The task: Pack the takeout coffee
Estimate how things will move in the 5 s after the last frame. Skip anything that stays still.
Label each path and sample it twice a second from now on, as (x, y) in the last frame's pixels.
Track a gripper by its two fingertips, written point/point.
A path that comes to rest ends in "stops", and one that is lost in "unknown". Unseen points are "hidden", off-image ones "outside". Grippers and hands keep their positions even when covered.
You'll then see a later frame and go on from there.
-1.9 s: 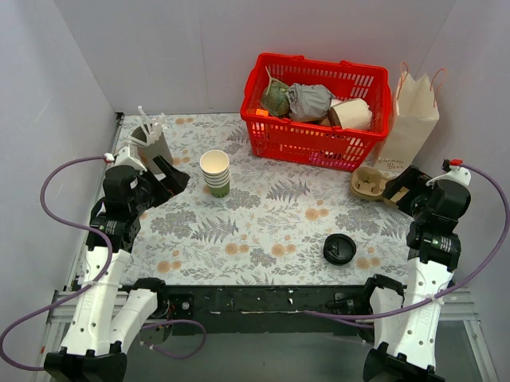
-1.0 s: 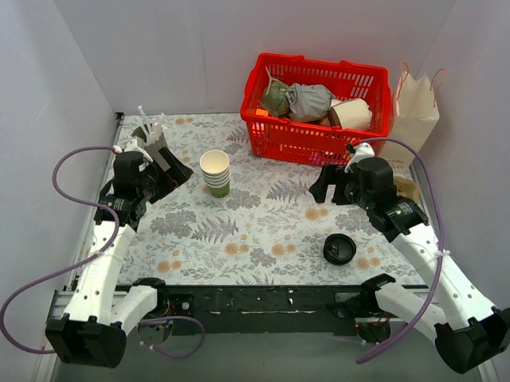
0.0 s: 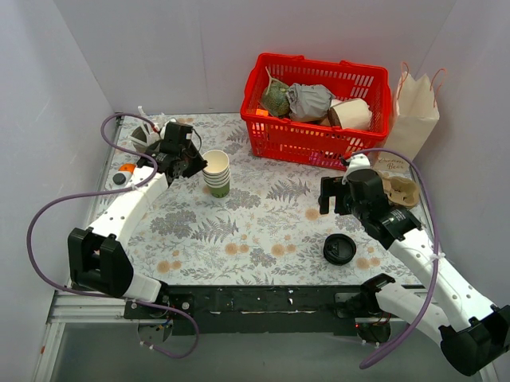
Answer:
green paper cup: (215, 168) (218, 167) (226, 167) (229, 162) (229, 158) (241, 219) (244, 234) (245, 237) stops
stack of green paper cups: (216, 176) (219, 175) (229, 179) (233, 181) stops
black plastic lid: (339, 248) (339, 248) (339, 248) (339, 248) (339, 248) (339, 248) (339, 248) (340, 248) (341, 248) (322, 233) (303, 219)
robot's left gripper: (200, 167)/(204, 165) (201, 163)/(202, 163) (211, 165)/(212, 164) (213, 165)/(213, 164) (206, 138)/(207, 138) (226, 224)/(227, 223) (230, 225)/(231, 224) (227, 226)/(233, 225) (217, 228)/(242, 221) (221, 219)/(245, 214) (242, 213)/(261, 214)
robot's right gripper: (320, 199)/(347, 195) (321, 200)/(349, 196) (279, 198)/(300, 192) (251, 175)/(270, 175) (286, 188)/(309, 184) (310, 238)/(330, 234) (317, 243)/(330, 241) (323, 245)/(327, 245) (328, 244)/(328, 244) (330, 236)/(330, 236) (313, 222)/(313, 222)

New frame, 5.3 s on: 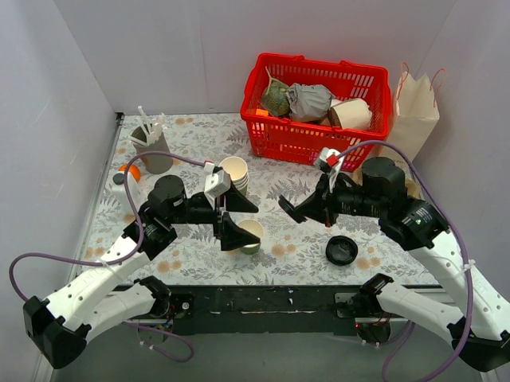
black plastic lid: (291, 209) (291, 202) (289, 197) (282, 196) (281, 189) (284, 190) (285, 191) (280, 198) (267, 210) (259, 221) (257, 227)
robot's left gripper: (258, 210)/(260, 239) (265, 185)/(275, 196) (267, 185)/(284, 172) (269, 190)/(285, 173) (277, 186)/(282, 180) (277, 188)/(279, 186) (276, 189)/(278, 187) (270, 198)/(285, 179) (220, 193)/(241, 177) (211, 237)/(234, 222) (222, 240)/(240, 225)
robot's right gripper: (294, 209)/(294, 209) (297, 209)/(297, 209) (292, 203)/(292, 203) (283, 203)/(283, 203) (279, 200)/(279, 200) (283, 221)/(288, 199) (282, 211)/(286, 197) (278, 207)/(280, 203) (267, 221)/(270, 216) (259, 223)/(262, 222) (256, 224)/(259, 224)

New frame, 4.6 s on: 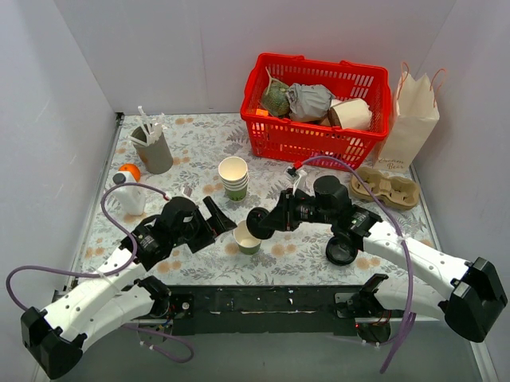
black plastic lid: (260, 223) (257, 228) (255, 227) (255, 228) (254, 229) (251, 231) stops
robot's left gripper: (214, 239)/(235, 224) (223, 239)/(241, 224) (227, 240)/(244, 226) (229, 239)/(247, 224) (232, 238)/(249, 223) (235, 236)/(251, 222) (234, 239)/(249, 226) (234, 239)/(246, 228) stops
robot's right gripper: (259, 223)/(261, 222) (256, 225)/(259, 224) (257, 225)/(262, 225) (257, 225)/(264, 225) (256, 228)/(264, 227) (254, 232)/(262, 230) (249, 236)/(263, 232) (249, 238)/(264, 232) (252, 235)/(264, 230) (252, 234)/(263, 230) (255, 232)/(265, 229)

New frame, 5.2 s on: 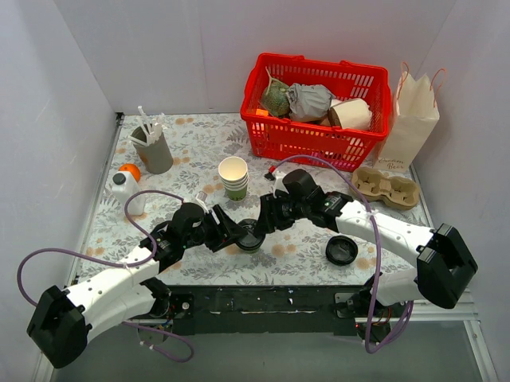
green paper cup: (249, 236) (251, 234) (251, 231) (251, 229) (251, 227) (253, 226) (254, 225) (254, 227) stops
black plastic lid: (249, 234) (252, 232) (252, 229) (251, 227) (251, 224) (253, 223) (255, 221) (254, 223) (255, 225) stops
robot's left gripper: (236, 239)/(246, 231) (238, 240)/(248, 231) (237, 236)/(251, 225) (234, 219)/(249, 210) (240, 212)/(253, 210) (242, 215)/(250, 214) (243, 215)/(247, 214) (237, 221)/(247, 217) (240, 224)/(249, 220) stops
robot's right gripper: (254, 231)/(263, 227) (254, 228)/(263, 224) (256, 223)/(266, 220) (256, 220)/(264, 217) (257, 218)/(264, 216) (257, 213)/(264, 211) (257, 212)/(263, 210) (257, 213)/(266, 211) (257, 215)/(266, 212) (258, 215)/(267, 208) (259, 214)/(266, 205)

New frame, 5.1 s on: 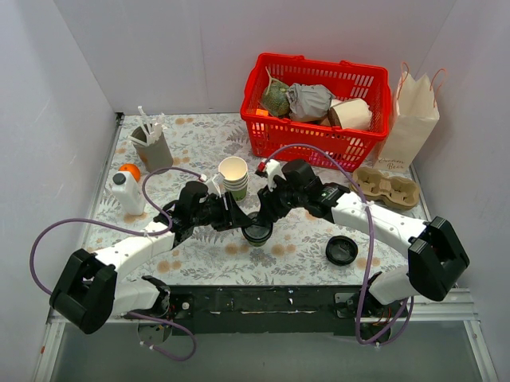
robot's right gripper: (259, 214)/(266, 206) (260, 212)/(260, 212) (261, 209)/(261, 209) (259, 209)/(259, 209) (259, 208)/(259, 208) (258, 213)/(261, 210) (261, 218)/(271, 211) (263, 219)/(271, 216) (265, 219)/(269, 219) (264, 219)/(274, 218) (260, 216)/(272, 212)

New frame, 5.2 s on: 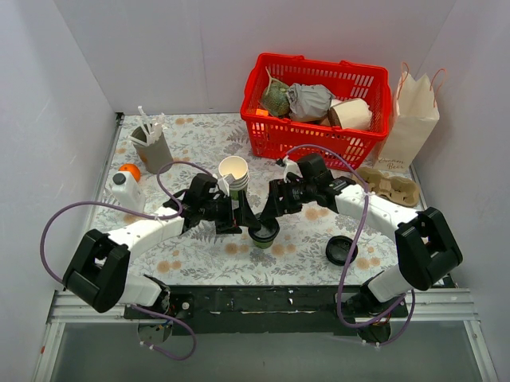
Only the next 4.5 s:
robot's left gripper: (242, 231)/(260, 225) (240, 229)/(257, 220) (249, 230)/(263, 218) (253, 221)/(269, 210) (241, 220)/(259, 211) (242, 236)/(259, 225) (249, 234)/(255, 229) (250, 235)/(255, 231) (250, 232)/(254, 229) (243, 238)/(259, 229)
robot's right gripper: (260, 217)/(272, 214) (265, 227)/(278, 226) (263, 233)/(275, 233) (265, 238)/(277, 238) (266, 226)/(280, 225) (263, 223)/(275, 222) (264, 227)/(270, 227) (266, 227)/(271, 227) (263, 223)/(275, 222) (267, 213)/(283, 211)

